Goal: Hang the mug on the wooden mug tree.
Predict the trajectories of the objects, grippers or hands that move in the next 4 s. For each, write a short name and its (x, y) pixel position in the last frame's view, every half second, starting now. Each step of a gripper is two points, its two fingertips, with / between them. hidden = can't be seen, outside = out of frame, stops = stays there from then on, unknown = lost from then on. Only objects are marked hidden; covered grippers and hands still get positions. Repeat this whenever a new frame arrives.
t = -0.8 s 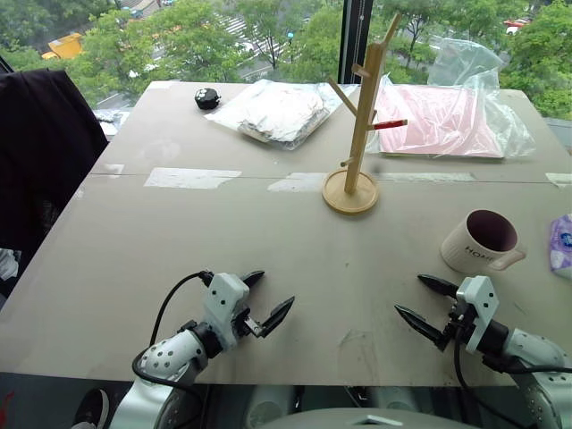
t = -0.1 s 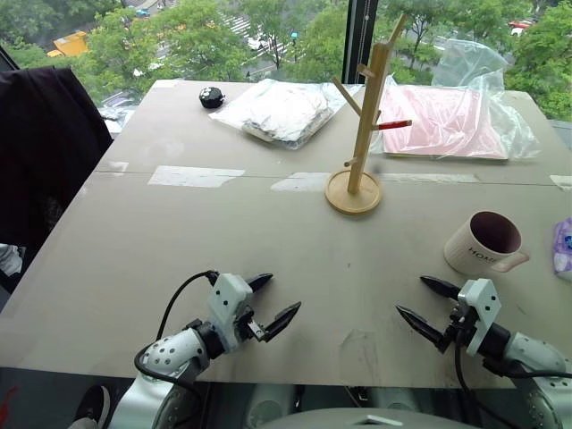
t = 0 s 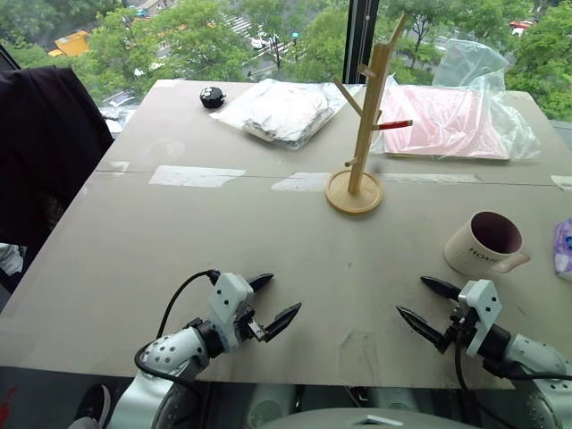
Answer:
pale pink HOME mug: (483, 242) (483, 242) (483, 242) (483, 243) (468, 216) (443, 171) (419, 163) (400, 161) (381, 160)
left gripper: (273, 274)/(301, 303) (323, 257)/(343, 300) (343, 250)/(358, 303) (347, 246)/(359, 300) (333, 219)/(355, 263) (307, 180)/(345, 207) (293, 182)/(334, 207) (290, 190)/(330, 215) (287, 198)/(326, 223)
right gripper: (396, 306)/(421, 277) (464, 290)/(500, 275) (494, 271)/(536, 266) (493, 262)/(517, 258) (474, 217)/(482, 212) (446, 142)/(448, 137) (429, 134)/(434, 117) (420, 134)/(429, 104) (410, 135)/(424, 91)

